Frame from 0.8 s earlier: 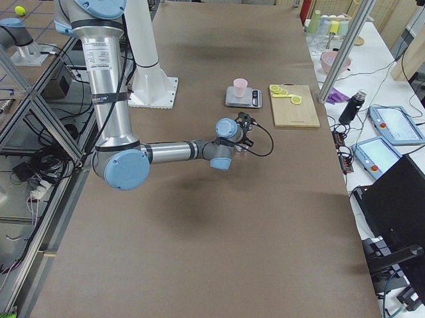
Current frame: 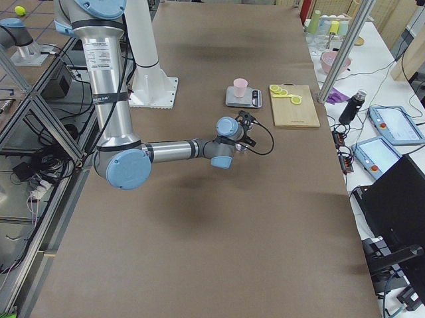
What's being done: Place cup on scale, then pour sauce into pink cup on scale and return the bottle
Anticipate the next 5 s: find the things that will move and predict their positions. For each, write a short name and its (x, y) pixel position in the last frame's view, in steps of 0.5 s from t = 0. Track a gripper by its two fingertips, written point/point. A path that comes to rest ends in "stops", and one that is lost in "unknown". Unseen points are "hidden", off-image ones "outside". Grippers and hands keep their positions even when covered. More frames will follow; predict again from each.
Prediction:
robot's right gripper: (237, 134)/(252, 143) (233, 137)/(247, 146) (229, 147)/(243, 157) (241, 170)/(252, 186) (249, 208)/(254, 229) (252, 222)/(254, 245) (261, 208)/(261, 231) (263, 191)/(263, 215) (247, 197)/(245, 220) (239, 214)/(237, 238) (241, 219)/(240, 243)

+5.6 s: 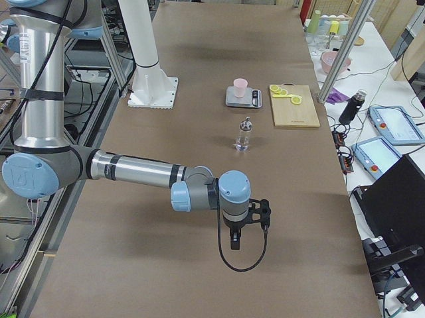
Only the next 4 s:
robot's right gripper: (237, 220)/(236, 244) (236, 216)/(236, 241) (235, 216)/(235, 240) (233, 214)/(233, 238) (232, 214)/(233, 238) (230, 212)/(231, 236) stops

